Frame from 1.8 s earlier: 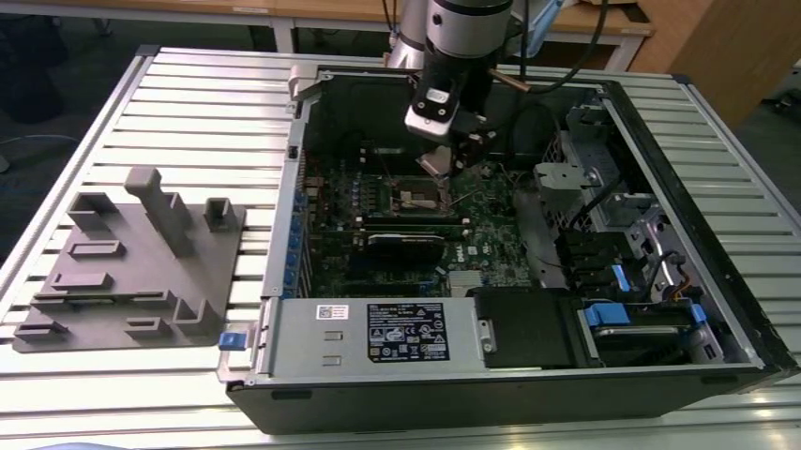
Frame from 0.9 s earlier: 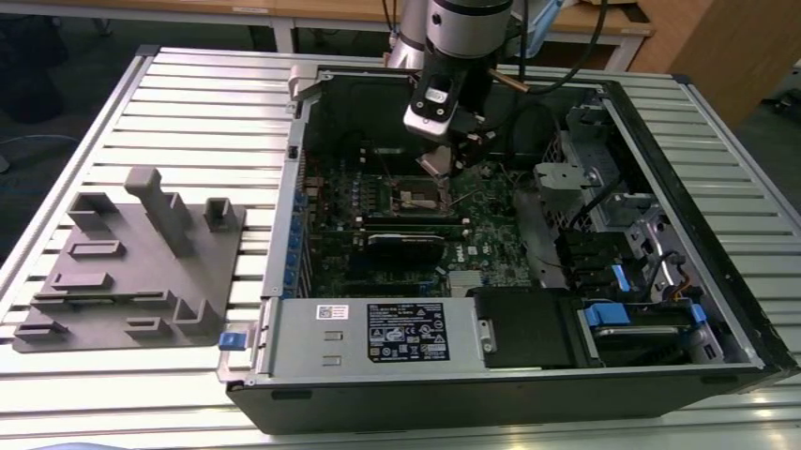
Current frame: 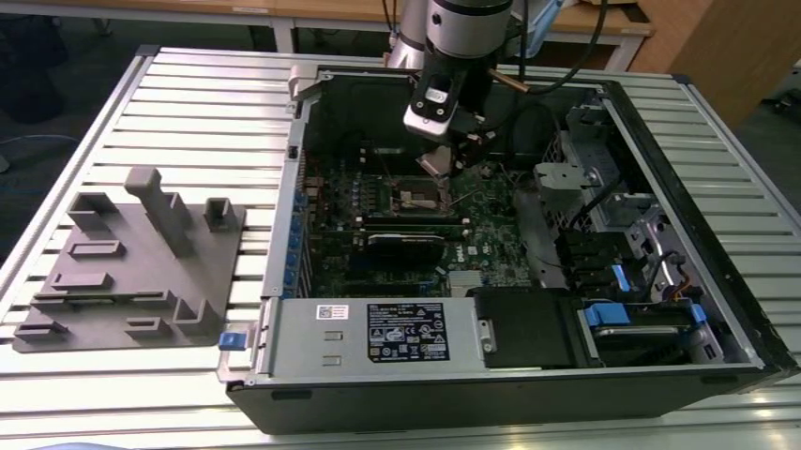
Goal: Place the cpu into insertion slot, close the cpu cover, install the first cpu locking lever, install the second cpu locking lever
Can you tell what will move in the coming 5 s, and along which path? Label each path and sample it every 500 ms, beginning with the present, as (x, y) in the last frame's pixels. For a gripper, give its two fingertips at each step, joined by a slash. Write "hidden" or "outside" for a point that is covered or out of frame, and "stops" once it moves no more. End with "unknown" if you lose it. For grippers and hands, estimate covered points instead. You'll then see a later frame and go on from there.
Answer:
gripper: (455, 174)/(434, 153) (455, 175)/(435, 153) (454, 177)/(437, 154) (453, 179)/(439, 156) (452, 181)/(440, 157) (451, 183)/(442, 158) (450, 184)/(444, 160) (450, 184)/(444, 160) (444, 185)/(438, 160) stops

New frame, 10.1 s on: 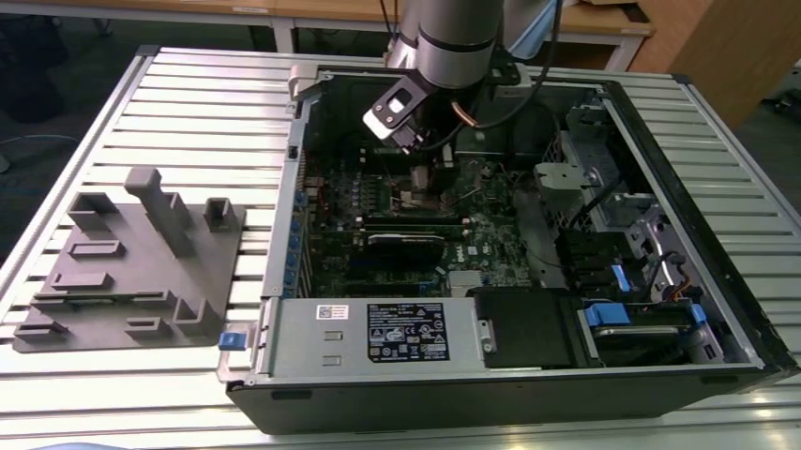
silver cpu chip: (427, 176) (426, 178) (425, 180) (423, 181) (423, 182) (422, 183) (420, 184) (419, 186) stops
gripper: (434, 194)/(431, 170) (433, 195)/(430, 171) (432, 197)/(428, 173) (431, 198)/(427, 174) (428, 198)/(425, 174) (427, 199)/(424, 175) (426, 201)/(423, 177) (425, 202)/(422, 178) stops

